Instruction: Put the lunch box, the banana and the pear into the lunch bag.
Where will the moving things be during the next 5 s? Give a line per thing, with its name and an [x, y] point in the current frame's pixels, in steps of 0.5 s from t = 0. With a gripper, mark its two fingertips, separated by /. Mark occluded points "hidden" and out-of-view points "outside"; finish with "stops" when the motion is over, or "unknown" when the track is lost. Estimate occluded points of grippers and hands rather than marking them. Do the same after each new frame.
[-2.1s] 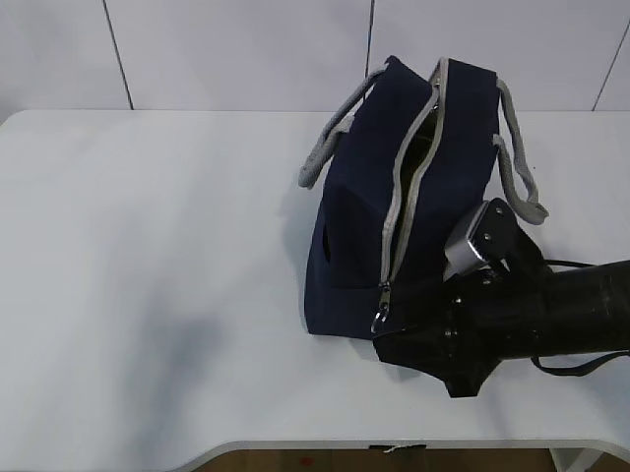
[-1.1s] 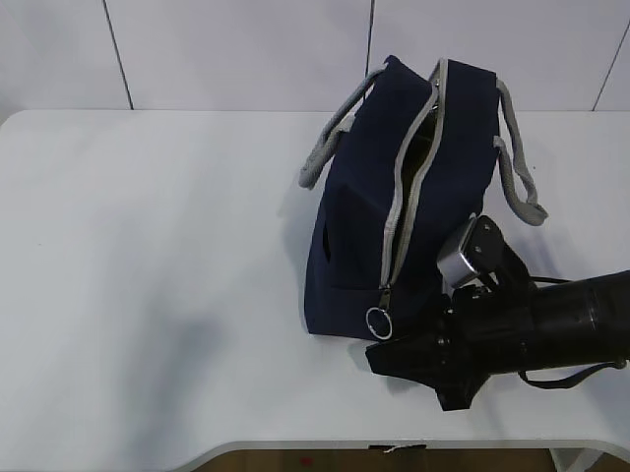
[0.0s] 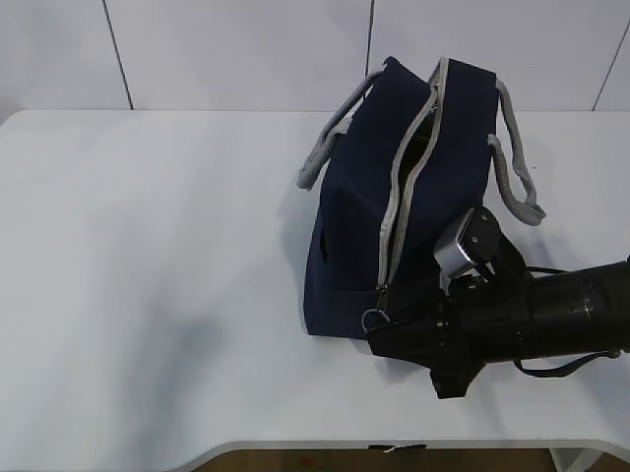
navy lunch bag: [400, 201] [399, 201] [402, 200] [404, 199] [402, 197] [398, 195] [395, 195] [394, 194] stops
robot's left gripper: outside outside outside outside outside [147, 34]/[160, 43] [153, 43]/[164, 53] [160, 34]/[170, 45] [199, 103]/[209, 120] [251, 150]/[267, 170] [262, 183]/[278, 202]
robot's right gripper: [371, 339]/[374, 335] [375, 337]/[375, 337] [382, 316]/[382, 316] [386, 293]/[386, 292] [392, 267]/[393, 267] [387, 228]/[387, 227] [383, 216]/[383, 216] [386, 175]/[386, 175] [392, 167]/[392, 167] [393, 163]/[394, 162] [393, 132]/[394, 131]

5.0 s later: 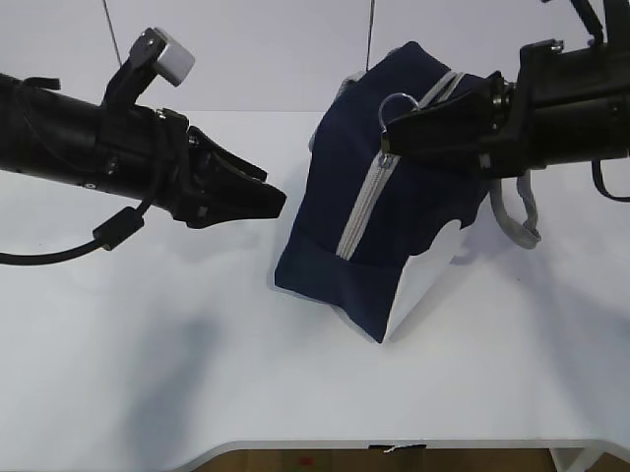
navy lunch bag: [392, 191] [392, 190] [392, 191] [392, 191] [392, 192] [396, 189] [397, 190] [400, 190] [405, 187] [406, 182] [404, 181]
robot's left gripper: [261, 182]/[277, 201] [272, 179]/[287, 198] [301, 201]/[315, 223] [303, 202]/[314, 220] [309, 214]/[318, 226] [314, 212]/[322, 223] [315, 212]/[321, 221] [316, 213]/[322, 221] [320, 212]/[326, 220] [332, 218]/[337, 225] [335, 218]/[342, 230]
robot's right gripper: [393, 135]/[394, 135] [394, 129]/[395, 129] [394, 129]/[395, 129] [393, 128]/[394, 128] [392, 127]/[393, 126] [403, 101]/[403, 101] [410, 111]/[410, 111] [413, 111]/[414, 111] [415, 98]/[416, 98] [415, 80]/[416, 80] [415, 80]/[415, 80]

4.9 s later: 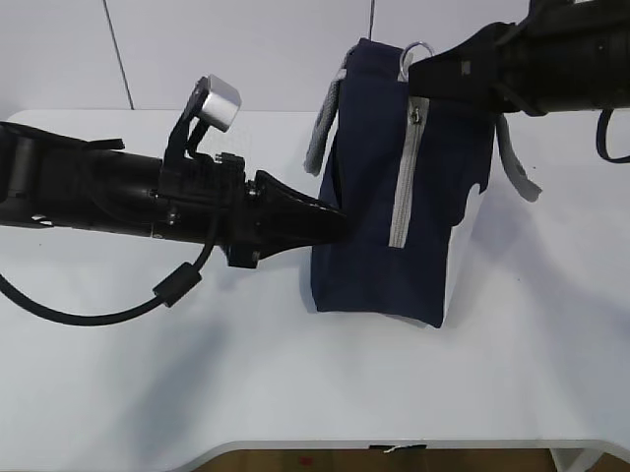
navy lunch bag: [405, 181] [401, 180] [398, 177] [396, 177] [395, 177] [393, 178] [391, 178] [395, 180] stops
robot's left gripper: [335, 221]/[339, 227] [333, 214]/[346, 235] [330, 180]/[343, 199] [303, 169]/[319, 186] [325, 166]/[341, 184] [328, 153]/[346, 171] [335, 164]/[342, 172] [343, 166]/[349, 173] [343, 167]/[349, 174] [345, 168]/[351, 175] [346, 172]/[349, 174]

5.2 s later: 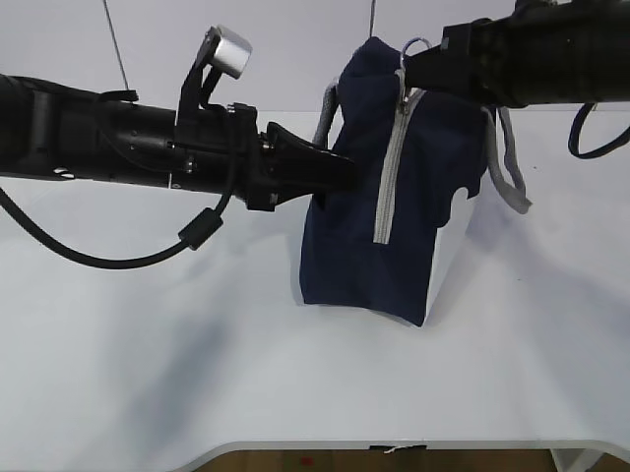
navy lunch bag: [398, 182] [394, 184] [390, 186] [387, 188] [385, 192] [384, 190] [383, 188] [383, 188] [384, 189] [382, 192] [380, 193]
robot's left gripper: [346, 173]/[348, 175] [357, 182]/[358, 184] [358, 189]/[359, 191] [360, 186]/[361, 187] [359, 193]/[360, 195] [360, 192]/[361, 194] [360, 191]/[361, 192] [362, 183]/[363, 184] [362, 165]/[373, 168] [332, 109]/[343, 105] [328, 115]/[340, 109]
robot's right gripper: [416, 72]/[417, 72] [416, 62]/[417, 62] [416, 59]/[416, 59] [418, 34]/[418, 34] [411, 61]/[412, 62] [409, 54]/[409, 54] [404, 39]/[404, 39] [407, 30]/[407, 30] [409, 58]/[409, 58] [399, 67]/[400, 67] [417, 50]/[418, 50]

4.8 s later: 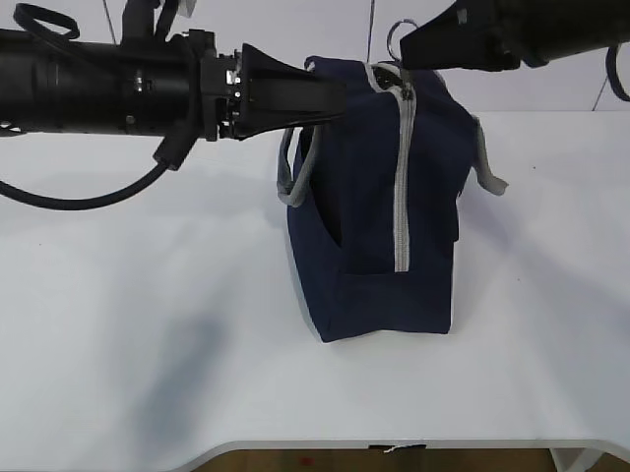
robot's left gripper: [327, 109]/[338, 102] [325, 121]/[339, 113] [303, 128]/[320, 113] [265, 114]/[272, 98] [295, 152]/[307, 143] [313, 172]/[331, 165] [312, 166]/[329, 159] [327, 162]/[346, 156] [337, 162]/[356, 160] [340, 159]/[352, 158] [341, 154]/[352, 153]
robot's right gripper: [410, 55]/[410, 55] [416, 53]/[417, 53] [416, 53]/[417, 53] [416, 54]/[417, 54] [416, 53]/[416, 53] [416, 54]/[416, 54] [416, 54]/[416, 54] [416, 53]/[416, 53] [415, 54]/[416, 54] [405, 59]/[405, 59] [394, 63]/[394, 63]

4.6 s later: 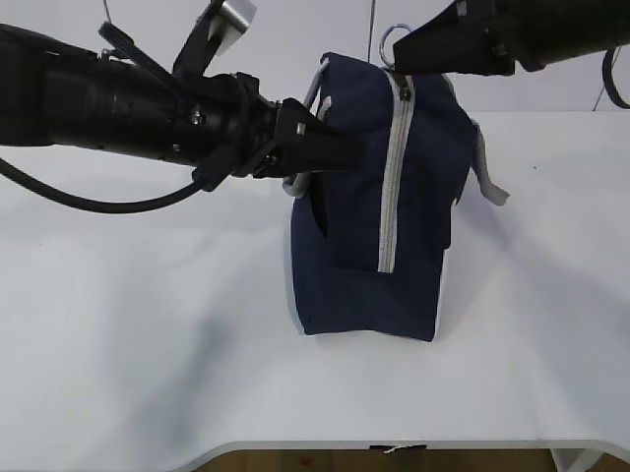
navy lunch bag: [380, 193] [377, 191] [376, 189] [375, 188] [375, 188] [374, 188] [372, 191] [370, 193] [370, 199] [372, 207] [375, 215]
robot's left gripper: [341, 155]/[353, 154] [342, 155]/[352, 154] [343, 155]/[351, 154] [343, 156]/[350, 155] [346, 156]/[349, 155] [347, 162]/[350, 162] [346, 167]/[349, 167] [346, 174]/[349, 174] [349, 184]/[352, 184] [352, 197]/[355, 197] [355, 206]/[357, 207]
robot's right gripper: [402, 61]/[402, 61] [392, 61]/[393, 61] [391, 43]/[391, 43] [390, 50]/[390, 50] [392, 48]/[393, 49] [390, 48]/[390, 48] [388, 22]/[389, 22] [384, 39]/[384, 39] [383, 20]/[384, 20] [377, 20]/[378, 21] [371, 39]/[371, 39]

